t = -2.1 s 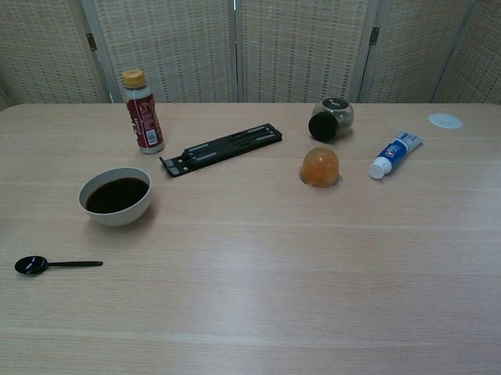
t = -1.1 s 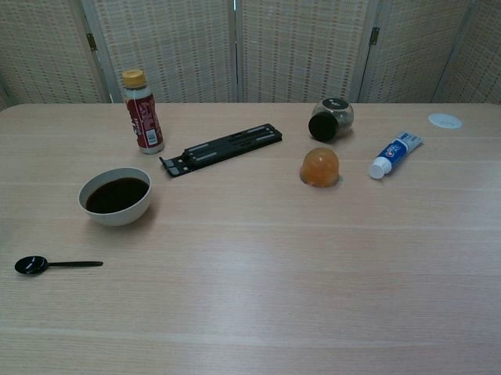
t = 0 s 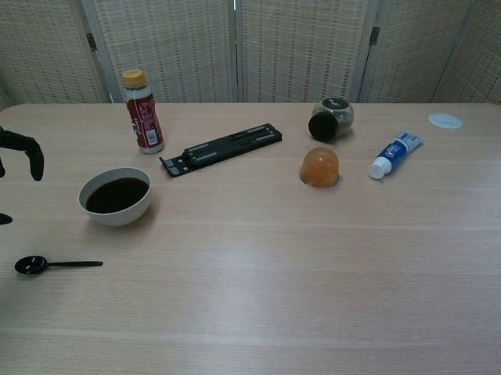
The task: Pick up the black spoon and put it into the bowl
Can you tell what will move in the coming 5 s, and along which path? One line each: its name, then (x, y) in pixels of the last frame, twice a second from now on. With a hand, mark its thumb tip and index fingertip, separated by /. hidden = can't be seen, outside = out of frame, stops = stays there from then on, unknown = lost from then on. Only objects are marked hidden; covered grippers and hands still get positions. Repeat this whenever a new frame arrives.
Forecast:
five-fingered robot hand: (11, 220)/(38, 179) (57, 242)/(76, 213) (72, 259)/(84, 239) (67, 269)/(78, 248) (68, 272)/(81, 251) (71, 274)/(83, 255) (73, 277)/(84, 260) (75, 282)/(84, 266) (75, 274)/(82, 260) (74, 278)/(79, 267) (76, 277)/(80, 268)

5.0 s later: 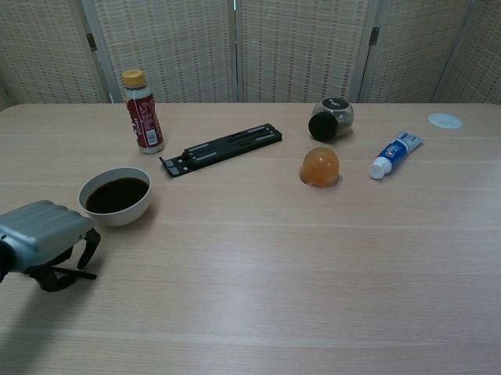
black plastic spoon: (52, 269) (53, 266) (56, 262) (49, 244) (78, 197) (119, 173) (128, 178) (122, 186) (141, 182) (129, 185) (138, 185)
five-fingered robot hand: (76, 277)/(80, 268) (78, 275)/(81, 271) (81, 271)/(84, 266) (71, 247)/(74, 240) (94, 192)/(98, 185) (133, 165)/(135, 159) (143, 171)/(145, 166) (137, 180)/(140, 175) (154, 179)/(156, 173) (144, 181)/(146, 175) (152, 181)/(153, 176)

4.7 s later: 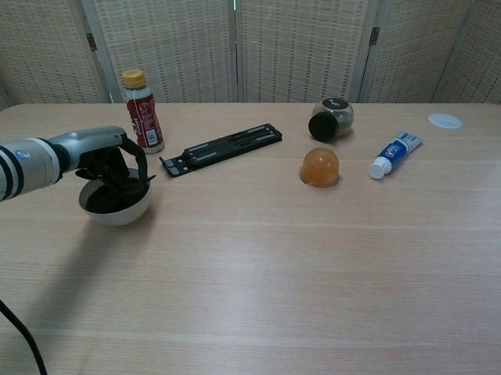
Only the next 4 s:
black plastic spoon: (127, 191) (146, 181) (124, 191) (141, 184) (125, 188) (133, 189) (125, 180) (128, 192) (129, 194)
five-fingered robot hand: (142, 186)/(144, 180) (159, 178)/(160, 173) (139, 187)/(140, 181) (154, 181)/(156, 175) (139, 183)/(141, 178) (148, 184)/(149, 179) (139, 176)/(142, 170) (125, 170)/(135, 119) (21, 142)/(27, 88)

